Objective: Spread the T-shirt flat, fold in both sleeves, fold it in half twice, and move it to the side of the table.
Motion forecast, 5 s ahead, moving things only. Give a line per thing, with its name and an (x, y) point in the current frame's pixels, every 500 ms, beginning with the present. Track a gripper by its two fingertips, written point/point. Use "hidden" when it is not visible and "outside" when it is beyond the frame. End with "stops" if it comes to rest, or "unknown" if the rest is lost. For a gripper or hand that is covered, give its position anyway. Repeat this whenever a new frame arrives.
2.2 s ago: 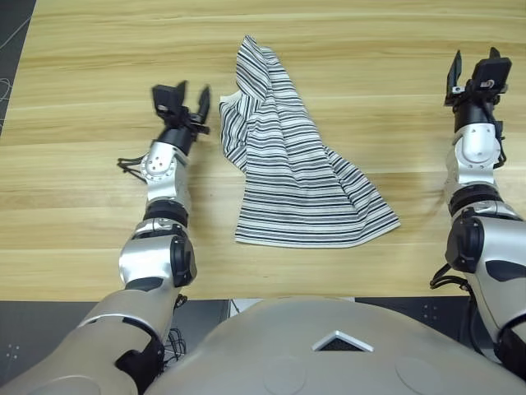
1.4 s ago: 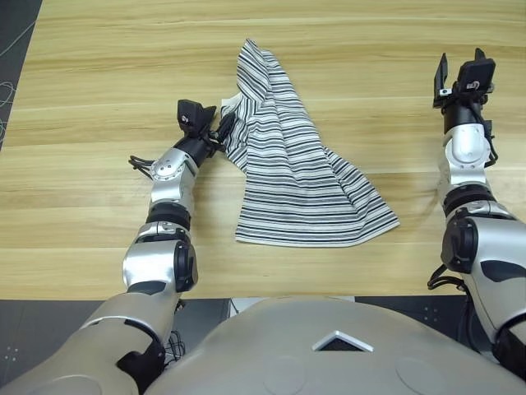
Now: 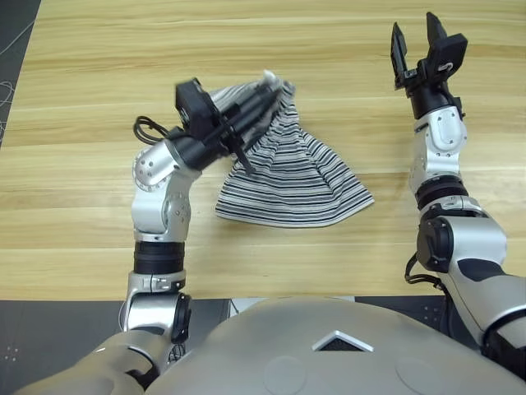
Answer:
black and white striped T-shirt: (284, 160) (296, 181) (295, 181) (294, 181) (293, 177) (295, 171) (295, 171) (295, 172) (295, 172) (304, 153) (301, 125)
left gripper: (273, 86)/(278, 89) (298, 221)/(298, 225) (296, 221)/(296, 225) (295, 221)/(295, 225) (293, 221)/(293, 225) (293, 218)/(293, 222) (293, 218)/(293, 222) (293, 218)/(293, 222) (293, 218)/(293, 222) (265, 192)/(266, 196) (195, 93)/(197, 97)
right gripper: (395, 22)/(428, 12) (328, 136)/(340, 109) (310, 165)/(318, 137) (293, 194)/(296, 165) (306, 165)/(311, 136) (346, 103)/(362, 77) (324, 120)/(341, 102) (311, 137)/(326, 127) (311, 135)/(316, 132) (334, 103)/(339, 100) (362, 72)/(367, 67)

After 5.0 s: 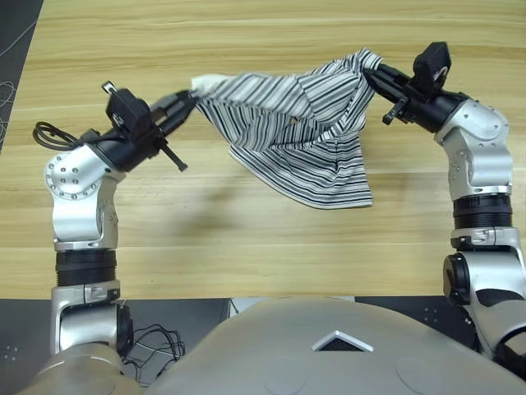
black and white striped T-shirt: (301, 125) (281, 37) (299, 10) (281, 48) (286, 124) (291, 176) (293, 194) stops
left gripper: (195, 93)/(197, 97) outside outside outside outside (224, 269)/(222, 277) (228, 258)/(225, 273) (265, 128)/(268, 144) (237, 117)/(242, 129) (209, 105)/(216, 115) (197, 100)/(204, 109)
right gripper: (362, 72)/(367, 67) outside outside outside outside (385, 204)/(385, 200) (402, 212)/(403, 207) (405, 193)/(405, 183) (381, 190)/(381, 173) (356, 187)/(357, 163) (344, 200)/(345, 175)

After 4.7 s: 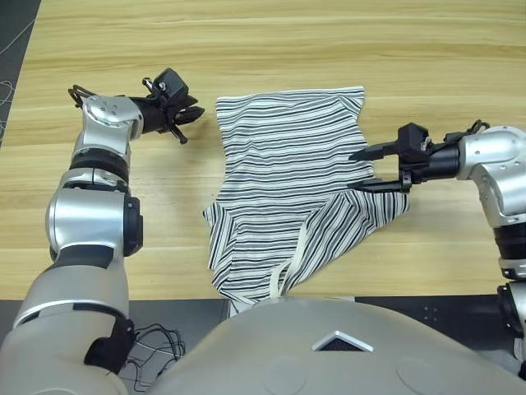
black and white striped T-shirt: (293, 193) (292, 193) (292, 193) (294, 193) (299, 192) (302, 192) (302, 192) (300, 181) (297, 163) (293, 146) (293, 146)
left gripper: (198, 100)/(205, 109) (196, 100)/(203, 109) (195, 100)/(202, 110) (225, 105)/(230, 115) (273, 112)/(276, 123) (295, 103)/(297, 115) (277, 67)/(280, 82) (279, 78)/(282, 94) (294, 122)/(296, 135) (309, 165)/(311, 177) (292, 171)/(292, 184)
right gripper: (346, 186)/(348, 159) (343, 209)/(344, 186) (347, 217)/(350, 204) (363, 223)/(365, 215) (383, 233)/(383, 225) (373, 223)/(372, 213) (320, 182)/(321, 171) (307, 160)/(309, 149) (320, 152)/(322, 141) (333, 143)/(334, 133) (337, 173)/(338, 163)

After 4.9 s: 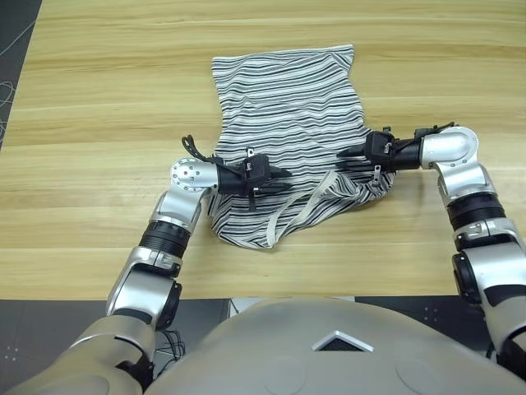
black and white striped T-shirt: (293, 146) (293, 145) (294, 148) (293, 148) (293, 148) (292, 147) (290, 145) (286, 157) (282, 173) stops
left gripper: (293, 174)/(293, 186) (288, 162)/(288, 174) (279, 178)/(279, 189) (259, 186)/(259, 199) (229, 179)/(229, 192) (213, 177)/(214, 190) (197, 176)/(199, 188) (186, 183)/(188, 195) (175, 192)/(178, 204) (174, 202)/(184, 221) (160, 195)/(171, 213)
right gripper: (334, 165)/(336, 156) (345, 206)/(344, 195) (372, 212)/(371, 203) (372, 173)/(371, 162) (363, 183)/(364, 174) (375, 175)/(376, 165) (386, 167)/(388, 156) (387, 179)/(388, 169) (385, 197)/(385, 186) stops

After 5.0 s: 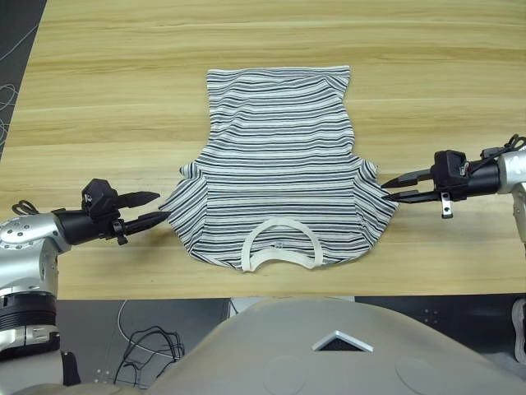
left gripper: (160, 195)/(171, 213) (166, 203)/(172, 214) (170, 207)/(173, 212) (182, 197)/(185, 202) (216, 193)/(219, 198) (239, 199)/(244, 210) (242, 196)/(245, 208) (237, 187)/(238, 199) (232, 182)/(234, 194) stops
right gripper: (381, 197)/(381, 187) (381, 200)/(381, 189) (380, 202)/(381, 190) (378, 202)/(378, 191) (375, 203)/(374, 193) (374, 203)/(373, 193) (382, 186)/(383, 175) (389, 189)/(392, 169) (390, 203)/(396, 174) (390, 200)/(395, 169) (385, 216)/(390, 187)

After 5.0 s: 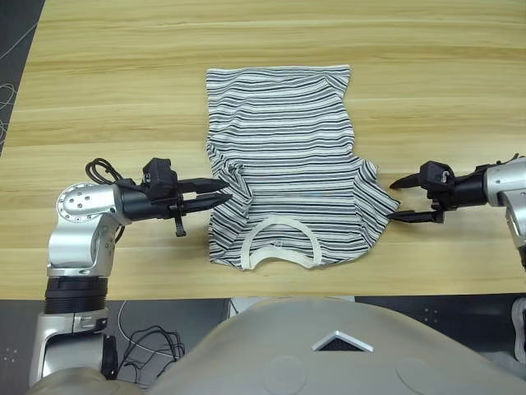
left gripper: (230, 184)/(233, 196) (230, 183)/(232, 195) (230, 181)/(232, 193) (230, 180)/(232, 192) (232, 180)/(234, 192) (234, 179)/(236, 191) (218, 194)/(218, 210) (198, 212)/(196, 235) (205, 223)/(202, 245) (219, 232)/(216, 252) (230, 244)/(227, 256)
right gripper: (385, 216)/(390, 187) (384, 213)/(388, 191) (383, 209)/(387, 196) (377, 208)/(381, 201) (353, 217)/(355, 208) (330, 225)/(328, 215) (349, 233)/(344, 217) (379, 241)/(370, 217) (374, 246)/(363, 224) (360, 250)/(349, 232) (348, 250)/(342, 240)

